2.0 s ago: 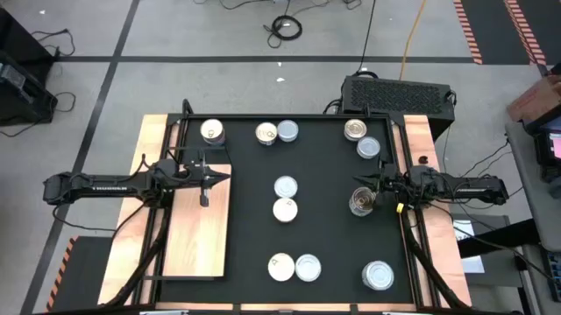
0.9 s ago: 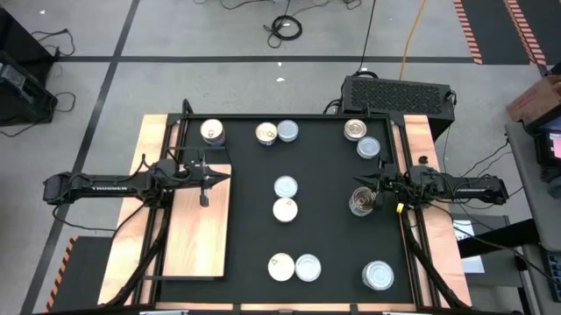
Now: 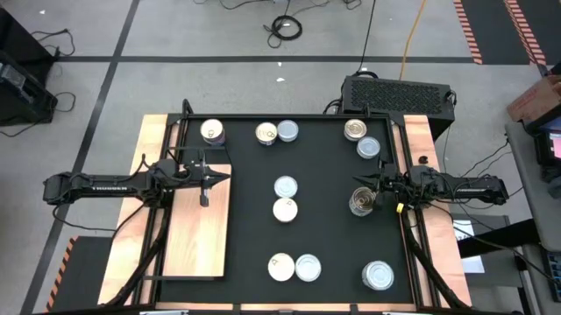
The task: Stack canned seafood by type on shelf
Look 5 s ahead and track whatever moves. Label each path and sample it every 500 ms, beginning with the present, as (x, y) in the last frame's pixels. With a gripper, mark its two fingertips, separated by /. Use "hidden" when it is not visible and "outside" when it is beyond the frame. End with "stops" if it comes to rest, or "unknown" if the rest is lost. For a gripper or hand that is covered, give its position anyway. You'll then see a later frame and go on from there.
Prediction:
left gripper: (231, 175)/(231, 177) (231, 175)/(231, 177) (231, 175)/(231, 177) (231, 175)/(231, 177) (231, 176)/(231, 178) (231, 176)/(231, 180) (233, 175)/(232, 183) (234, 174)/(232, 185) (241, 176)/(239, 191) (251, 178)/(251, 195) (262, 179)/(262, 196)
right gripper: (352, 177)/(352, 179) (352, 177)/(352, 179) (352, 177)/(352, 179) (352, 177)/(352, 179) (354, 174)/(354, 175) (351, 172)/(351, 177) (346, 172)/(346, 182) (341, 172)/(341, 186) (313, 177)/(314, 196) (291, 180)/(292, 202) (300, 176)/(305, 195)

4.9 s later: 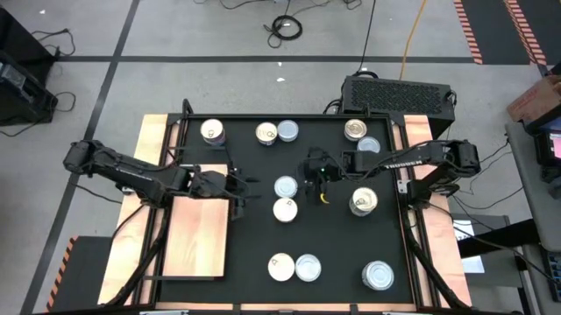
left gripper: (261, 180)/(260, 197) (267, 176)/(271, 191) (268, 175)/(273, 187) stops
right gripper: (300, 175)/(304, 196) (303, 181)/(307, 193) (297, 184)/(299, 191) (292, 185)/(294, 187) (291, 186)/(293, 188) (288, 185)/(289, 186) (288, 183)/(290, 185) (286, 182)/(288, 185) (285, 181)/(287, 184) (284, 177)/(286, 180) (287, 177)/(289, 180)

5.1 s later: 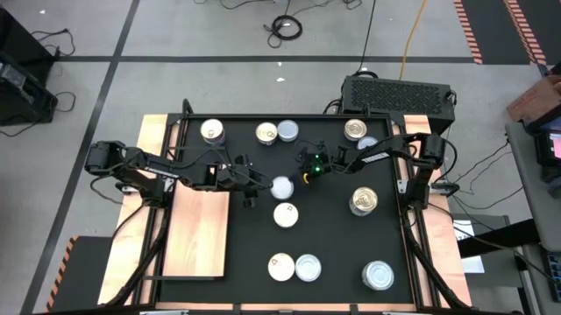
silver can: (281, 188) (284, 193) (285, 197) (286, 200) (287, 202) (288, 196) stops
gold pull-tab can: (286, 215) (286, 216) (286, 220) (286, 225) stops
right gripper: (288, 178)/(290, 180) (291, 185)/(292, 187) (291, 188)/(293, 190) (292, 191)/(293, 192) (293, 191)/(295, 193) (297, 183)/(299, 185) (301, 180)/(303, 182) (303, 203)/(305, 206) (304, 232)/(307, 235) (306, 261)/(309, 265) (311, 259)/(313, 261)

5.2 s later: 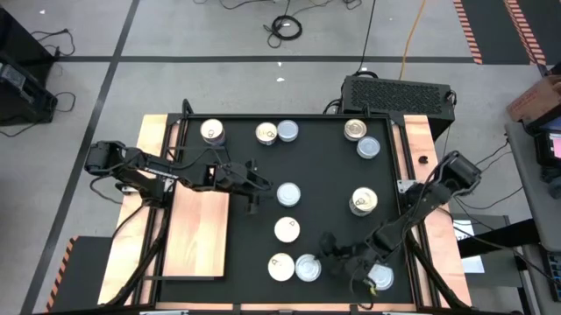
silver can: (308, 268) (308, 268) (305, 264) (302, 261) (299, 255) stops
left gripper: (273, 181)/(273, 193) (273, 181)/(273, 194) (273, 181)/(273, 194) (274, 182)/(275, 196) (282, 177)/(282, 191) (288, 173)/(285, 189) (291, 175)/(282, 194) (295, 177)/(279, 199) (296, 180)/(278, 201) (295, 186)/(278, 201) (292, 183)/(280, 199)
right gripper: (313, 258)/(315, 260) (310, 259)/(311, 261) (309, 260)/(310, 262) (305, 259)/(306, 261) (306, 238)/(307, 240) (305, 219)/(307, 221) (299, 210)/(300, 213) (293, 201)/(294, 204) (290, 194)/(291, 197) (287, 191)/(288, 193) (287, 180)/(289, 183)

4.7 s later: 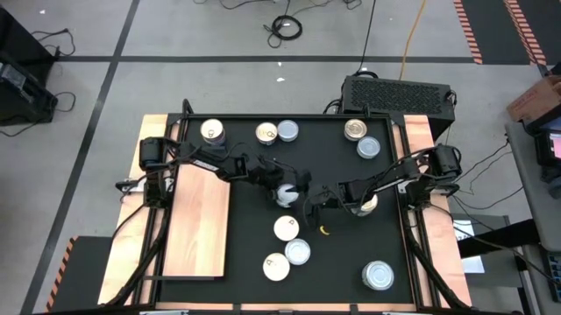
silver can: (287, 196) (288, 190) (289, 191) (291, 192) (292, 191) (293, 191) (294, 191) (294, 191) stops
left gripper: (294, 189)/(278, 200) (290, 179)/(282, 198) (292, 179)/(285, 197) (294, 179)/(287, 197) (295, 179)/(289, 196) (296, 179)/(291, 196) (297, 179)/(292, 196) (298, 179)/(292, 196) stops
right gripper: (285, 190)/(287, 192) (288, 174)/(290, 177) (291, 174)/(292, 177) (292, 175)/(293, 178) (294, 179)/(295, 183) (295, 184)/(297, 187) (295, 187)/(296, 190) stops

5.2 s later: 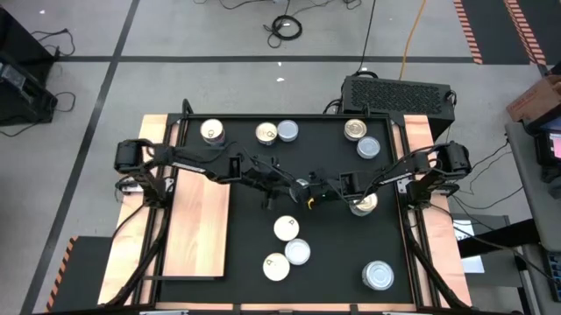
silver can: (299, 191) (280, 186) (254, 187) (230, 189) (226, 186) stops
left gripper: (296, 180)/(293, 200) (268, 180)/(266, 199) (232, 171)/(221, 189) (225, 161)/(219, 180) (224, 160)/(218, 179) (224, 160)/(218, 179) (224, 160)/(218, 179) (228, 165)/(225, 181) (233, 172)/(234, 186) (236, 178)/(238, 192) (237, 179)/(238, 194)
right gripper: (295, 191)/(296, 194) (280, 188)/(282, 192) (255, 188)/(257, 191) (230, 190)/(232, 192) (226, 186)/(228, 189) (226, 184)/(227, 187) stops

